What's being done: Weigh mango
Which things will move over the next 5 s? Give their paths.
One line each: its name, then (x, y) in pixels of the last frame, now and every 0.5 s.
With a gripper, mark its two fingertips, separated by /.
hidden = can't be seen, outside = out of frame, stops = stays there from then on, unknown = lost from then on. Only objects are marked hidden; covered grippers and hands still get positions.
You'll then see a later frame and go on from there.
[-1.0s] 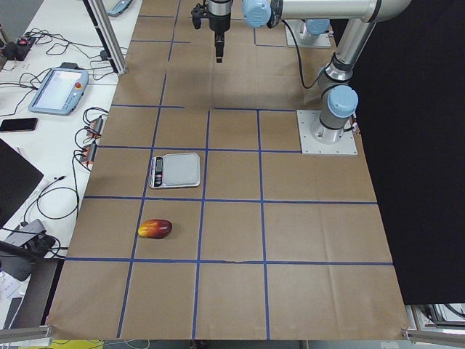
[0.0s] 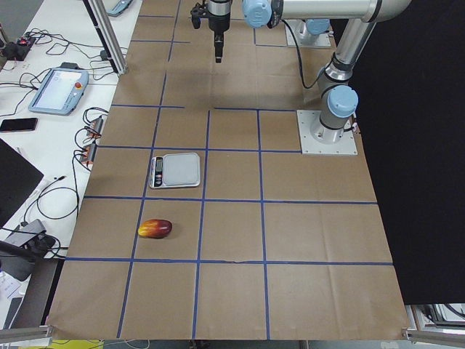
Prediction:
red and yellow mango: (155, 229) (155, 229) (155, 229) (155, 229) (155, 229) (155, 229) (155, 229) (155, 229) (155, 228) (157, 211) (160, 186)
black robot gripper: (219, 63)/(219, 56) (208, 86)/(208, 79) (196, 112)/(196, 104) (176, 170)/(178, 160) (157, 221)/(161, 210) (150, 231)/(154, 217) (143, 239)/(148, 223) (145, 240)/(150, 224) (147, 240)/(151, 225) (150, 224)/(154, 208) (154, 199)/(157, 183)

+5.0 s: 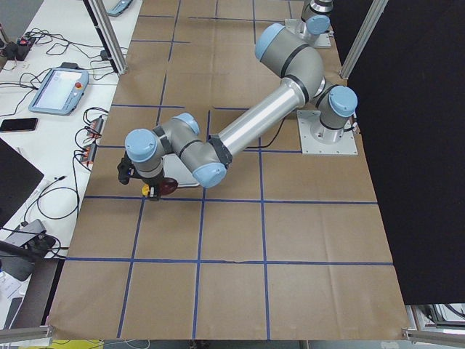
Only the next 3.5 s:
red and yellow mango: (160, 187) (172, 158) (175, 158) (176, 162) stops
black robot gripper: (153, 200)/(157, 184) (168, 170)/(168, 155) (170, 170)/(169, 155) (170, 173)/(169, 158) (179, 155)/(178, 141) (200, 104)/(200, 94) (209, 81)/(210, 73) (215, 68)/(216, 62)

